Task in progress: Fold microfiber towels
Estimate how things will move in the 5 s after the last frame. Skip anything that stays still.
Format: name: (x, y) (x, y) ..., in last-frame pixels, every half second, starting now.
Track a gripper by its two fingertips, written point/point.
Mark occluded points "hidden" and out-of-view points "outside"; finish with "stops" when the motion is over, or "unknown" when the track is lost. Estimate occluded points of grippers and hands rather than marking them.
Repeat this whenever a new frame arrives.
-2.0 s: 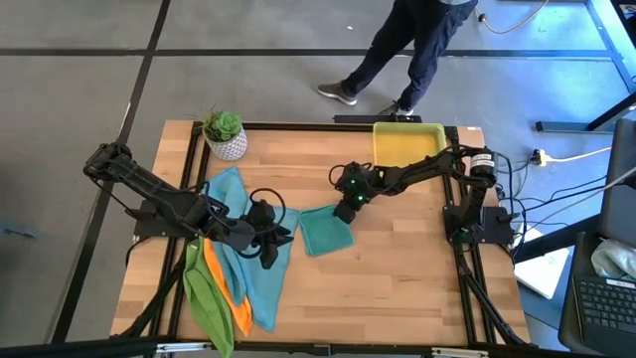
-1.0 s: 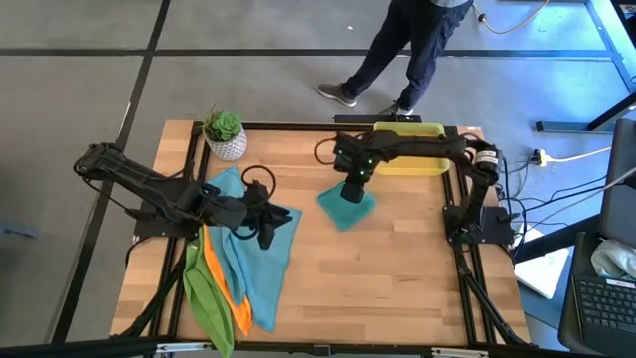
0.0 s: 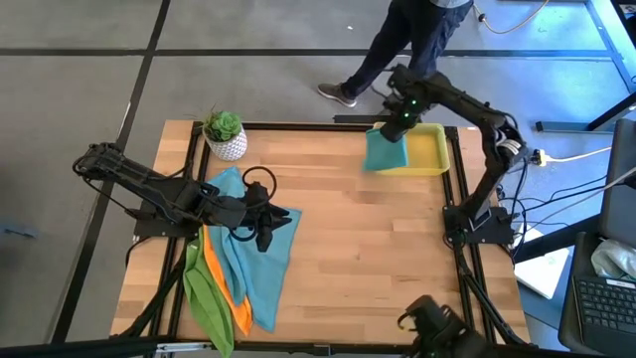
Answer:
robot's left gripper: (289, 214)/(291, 220) (290, 215)/(292, 221) (290, 215)/(293, 220) (290, 215)/(293, 220) (287, 209)/(290, 214) (282, 208)/(284, 212) (277, 205)/(276, 210) (277, 211)/(276, 216) (272, 210)/(271, 215) (283, 210)/(281, 215) (299, 210)/(297, 216)
robot's right gripper: (396, 133)/(396, 133) (407, 140)/(408, 140) (405, 136)/(406, 136) (412, 137)/(420, 131) (398, 135)/(407, 130) (368, 166)/(372, 158) (357, 190)/(363, 184) (354, 195)/(362, 188) (357, 197)/(364, 190) (360, 201)/(367, 193) (367, 208)/(374, 200)

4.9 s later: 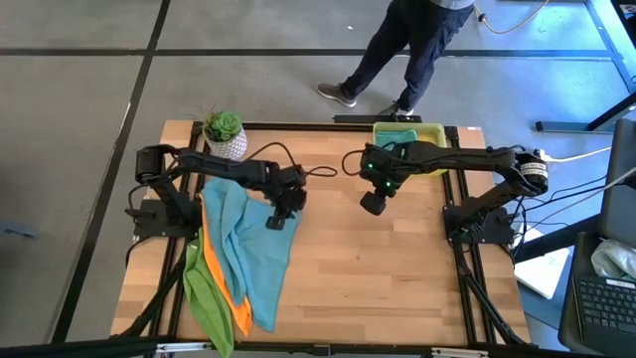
light blue towel: (263, 253) (263, 253) (263, 253) (263, 253) (263, 253) (270, 249) (279, 245) (316, 220) (338, 205) (338, 193) (330, 176)
light blue towel: (229, 231) (229, 231) (229, 231) (229, 231) (229, 231) (231, 229) (234, 228) (248, 223) (253, 222) stops
robot's left gripper: (296, 213)/(294, 218) (299, 213)/(297, 218) (301, 206)/(299, 212) (299, 209)/(297, 214) (296, 215)/(294, 221) (295, 218)/(295, 218) (316, 208)/(316, 208) (339, 174)/(339, 174) (343, 161)/(343, 161) (346, 150)/(346, 150) (337, 125)/(337, 125)
robot's right gripper: (367, 208)/(374, 200) (367, 209)/(374, 200) (368, 210)/(375, 201) (369, 210)/(375, 202) (368, 210)/(374, 202) (369, 210)/(375, 202) (383, 206)/(389, 197) (363, 192)/(369, 186) (355, 182)/(359, 173) (350, 180)/(354, 169) (363, 199)/(367, 189)

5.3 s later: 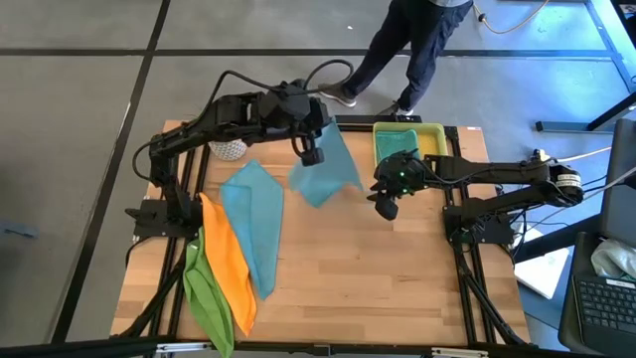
light blue towel: (325, 166) (321, 166) (326, 166) (325, 167) (318, 170) (320, 169) (318, 177) (337, 176) (351, 171) (355, 185) (354, 219)
robot's left gripper: (330, 122)/(330, 122) (330, 121)/(330, 121) (332, 124)/(332, 124) (333, 130)/(333, 130) (320, 128)/(320, 128) (317, 127)/(317, 127) (313, 128)/(313, 128) (298, 132)/(298, 132) (298, 142)/(298, 142) (305, 176)/(305, 176) (292, 251)/(292, 251)
robot's right gripper: (367, 198)/(370, 190) (359, 197)/(361, 192) (338, 162)/(347, 151) (325, 147)/(337, 133) (337, 163)/(344, 154) (338, 183)/(343, 175) (346, 183)/(347, 182) (386, 168)/(386, 167) (403, 157)/(403, 157) (403, 197)/(403, 197) (409, 256)/(409, 255)

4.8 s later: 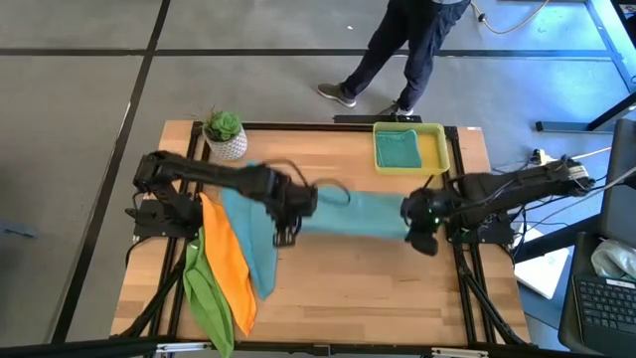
light blue towel: (354, 213) (355, 228) (355, 204) (355, 212) (354, 252) stops
robot's left gripper: (292, 227)/(292, 227) (297, 241)/(297, 241) (295, 163)/(295, 163) (289, 229)/(289, 229) (285, 242)/(285, 242) (314, 251)/(314, 252) (311, 266)/(310, 272) (306, 268)/(308, 275) stops
robot's right gripper: (406, 244)/(406, 243) (412, 246)/(412, 245) (422, 175)/(422, 175) (409, 245)/(409, 245) (413, 260)/(413, 260) (412, 259)/(412, 259) stops

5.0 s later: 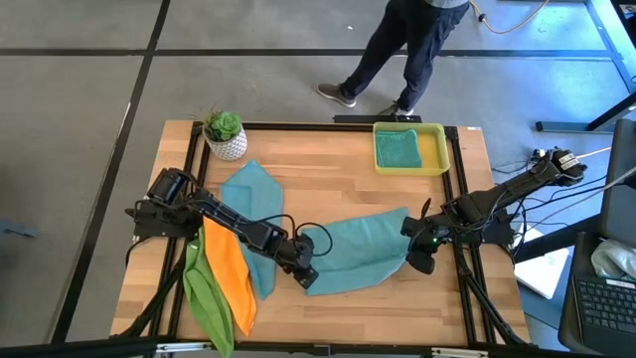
robot's left gripper: (305, 272)/(310, 276) (307, 273)/(311, 277) (308, 274)/(309, 275) (309, 275)/(309, 275) (305, 257)/(305, 257) (300, 234)/(300, 234) (301, 227)/(301, 227) (298, 227)/(298, 227) stops
robot's right gripper: (408, 261)/(408, 261) (408, 261)/(408, 261) (408, 261)/(408, 261) (410, 262)/(410, 262) (403, 246)/(403, 245) (413, 227)/(414, 225) (413, 224)/(414, 223) (412, 211)/(413, 210) (408, 216)/(409, 214) stops

